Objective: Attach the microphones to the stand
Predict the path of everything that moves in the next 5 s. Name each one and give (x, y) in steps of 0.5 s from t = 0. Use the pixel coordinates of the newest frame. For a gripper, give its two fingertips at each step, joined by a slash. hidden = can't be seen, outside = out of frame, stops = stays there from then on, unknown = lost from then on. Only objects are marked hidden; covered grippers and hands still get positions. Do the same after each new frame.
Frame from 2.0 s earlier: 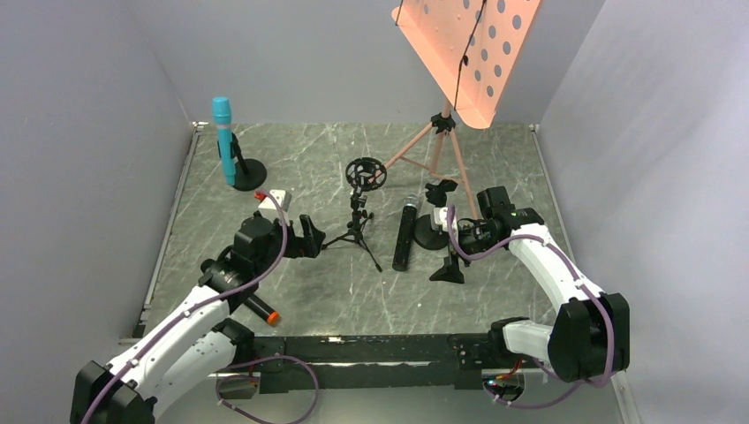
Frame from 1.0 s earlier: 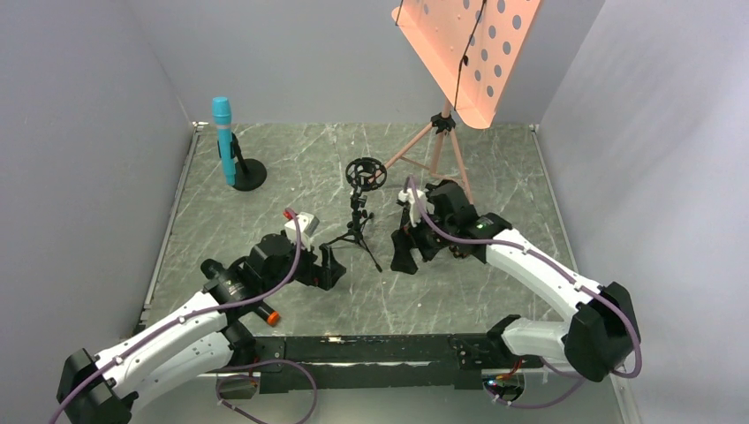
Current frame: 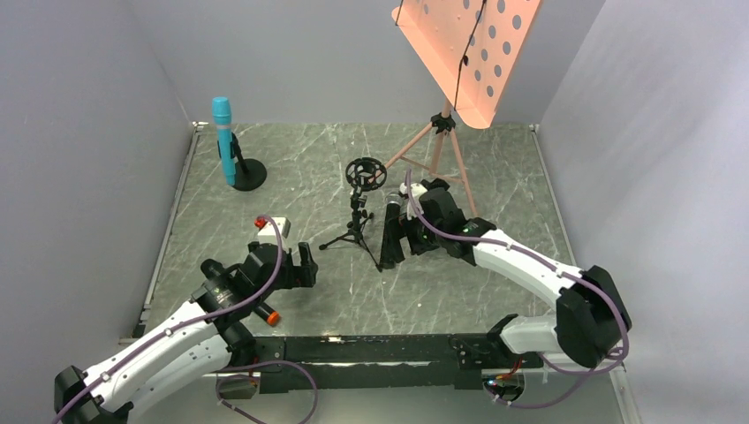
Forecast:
black microphone with silver mesh head: (392, 231) (392, 231) (392, 231) (392, 231) (392, 231) (392, 231) (393, 231) (396, 230) (400, 222) (404, 206) (406, 196)
robot's left gripper: (283, 265)/(316, 266) (279, 263)/(312, 263) (261, 265)/(295, 259) (255, 267)/(289, 260) (252, 269)/(286, 261) (252, 268)/(286, 260) (253, 269)/(286, 260) (253, 269)/(286, 260) (260, 254)/(293, 250) (292, 233)/(321, 236) (362, 197)/(383, 205)
robot's right gripper: (385, 252)/(411, 239) (379, 262)/(393, 237) (375, 244)/(401, 229) (370, 234)/(400, 224) (365, 229)/(394, 221) (379, 245)/(408, 237) (381, 247)/(405, 243) (393, 251)/(405, 249) (403, 243)/(415, 238) (419, 239)/(431, 233) (409, 222)/(421, 214)

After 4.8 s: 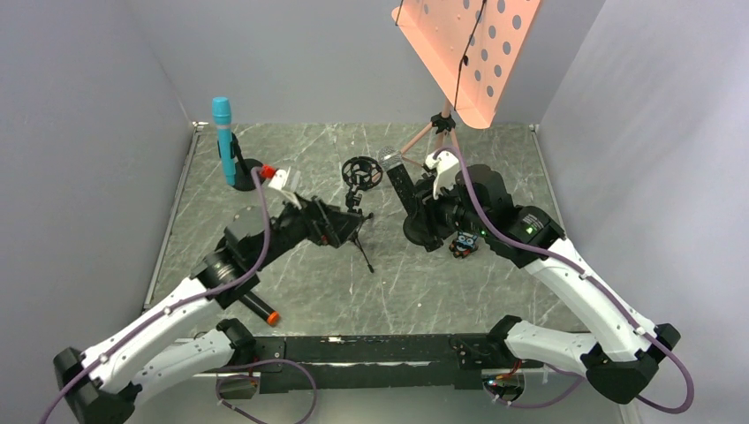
black microphone with silver mesh head: (406, 196) (405, 196) (404, 197) (371, 181) (347, 151) (347, 135) (352, 135) (357, 134) (356, 133) (358, 142) (358, 159)
robot's left gripper: (339, 208)/(363, 216) (392, 190)/(408, 199) (405, 180)/(410, 183) (377, 169)/(383, 173) (339, 126)/(350, 135) (352, 114)/(364, 122) (353, 105)/(365, 113) (360, 113)/(371, 121) (354, 110)/(365, 117) (362, 120)/(371, 130) (365, 144)/(373, 154)
robot's right gripper: (411, 223)/(423, 215) (407, 225)/(418, 216) (407, 227)/(417, 218) (405, 234)/(432, 210) (421, 269)/(434, 236) (428, 277)/(436, 242) stops

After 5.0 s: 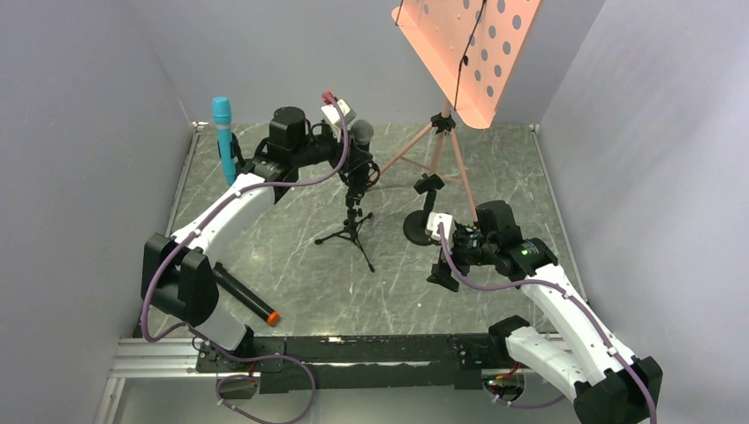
black microphone with silver mesh head: (358, 160) (357, 169) (357, 170) (357, 170) (357, 170) (357, 170) (358, 167) (354, 161) (322, 128) (296, 103) (294, 110)
black tripod mic stand with ring mount: (353, 212) (353, 212) (353, 212) (353, 212) (353, 212) (353, 212) (352, 211) (347, 206) (322, 173) (302, 147) (306, 150)
robot's left gripper: (365, 147)/(372, 157) (363, 159)/(370, 168) (341, 136)/(363, 156) (296, 193)/(326, 211) (313, 221)/(336, 241) (331, 206)/(353, 229) (347, 196)/(360, 209) (354, 201)/(355, 201) (314, 153)/(314, 153) (306, 134)/(308, 134) (294, 141)/(316, 150)

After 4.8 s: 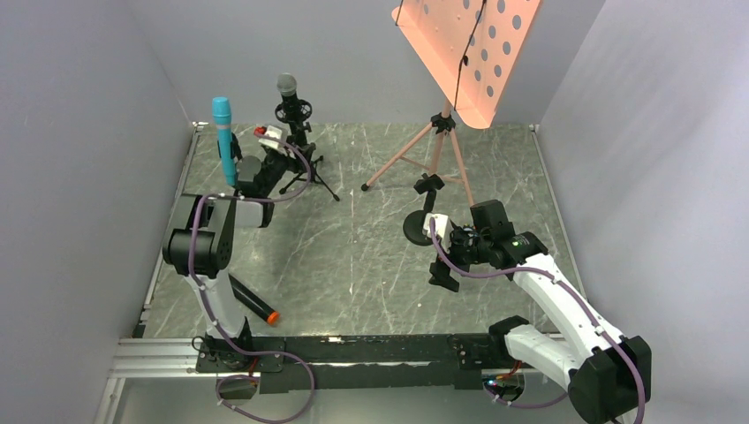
black round-base mic stand with clip: (424, 211) (424, 211) (424, 211) (424, 211) (424, 211) (424, 211) (422, 211) (396, 228) (363, 245) (353, 248) (353, 248)
robot's left gripper: (297, 136)/(315, 144) (285, 143)/(312, 154) (267, 174)/(297, 173) (288, 206)/(312, 220) (280, 209)/(307, 221) (276, 207)/(304, 219) (279, 208)/(306, 221) (278, 207)/(305, 221) (271, 205)/(300, 218) (268, 206)/(298, 217) (260, 252)/(287, 236)
robot's right gripper: (430, 281)/(438, 248) (431, 279)/(439, 246) (433, 274)/(444, 240) (453, 251)/(475, 225) (451, 226)/(469, 203) (426, 214)/(438, 189) (423, 204)/(428, 192) (397, 220)/(397, 212) (347, 241)/(345, 234) (355, 256)/(352, 229) (391, 236)/(393, 204)

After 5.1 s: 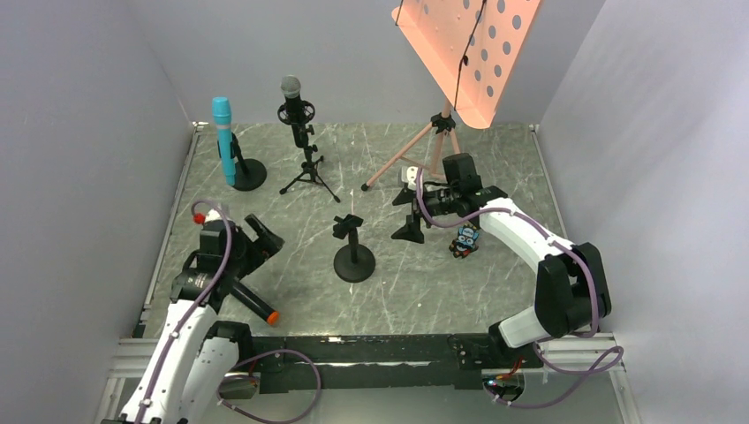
black microphone with orange end: (241, 292) (241, 292) (248, 267) (255, 242) (310, 232) (369, 225) (392, 220) (396, 223) (400, 223) (403, 219) (406, 216)
robot's left gripper: (256, 260)/(282, 240) (238, 299)/(262, 272) (248, 291)/(260, 280) (255, 264)/(265, 257) (300, 227)/(308, 234) (374, 234)/(377, 247) (392, 228)/(395, 240) (395, 233)/(398, 245) (394, 230)/(399, 247) (328, 202)/(352, 236) (301, 210)/(326, 236)
robot's right gripper: (391, 237)/(392, 205) (390, 244)/(389, 213) (391, 244)/(390, 213) (396, 240)/(396, 207) (397, 235)/(394, 202) (402, 220)/(392, 188) (406, 236)/(390, 199) (398, 228)/(388, 204) (395, 223)/(388, 205) (398, 219)/(391, 202) (391, 211)/(388, 195)

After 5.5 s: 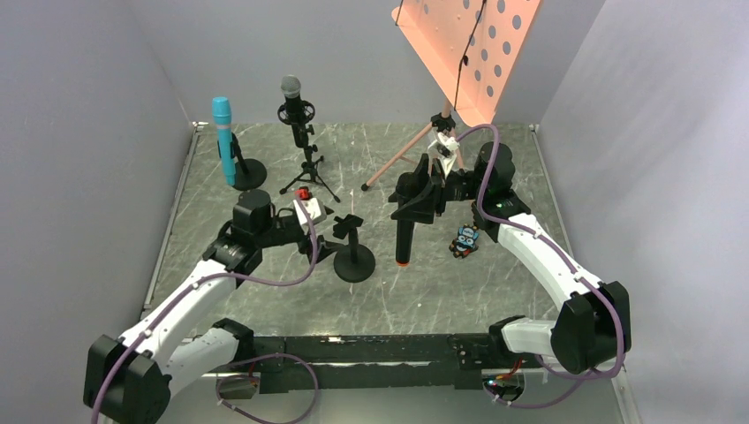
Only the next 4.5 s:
black microphone with orange end: (406, 218) (406, 218) (389, 214) (372, 212) (367, 217) (366, 216) (367, 215) (364, 211) (362, 207) (363, 203)
robot's left gripper: (333, 213)/(344, 245) (340, 215)/(346, 238) (343, 222)/(346, 235) (343, 222)/(346, 235) (343, 222)/(346, 235) (342, 222)/(346, 235) (341, 219)/(345, 237) (341, 220)/(345, 237) (338, 217)/(345, 243) (342, 227)/(343, 231)
robot's right gripper: (391, 214)/(388, 198) (391, 214)/(388, 199) (364, 212)/(362, 195) (346, 222)/(345, 205) (342, 226)/(341, 208) (334, 225)/(332, 209) (332, 224)/(331, 207) (332, 221)/(331, 204) (342, 209)/(342, 193) (342, 209)/(342, 194)

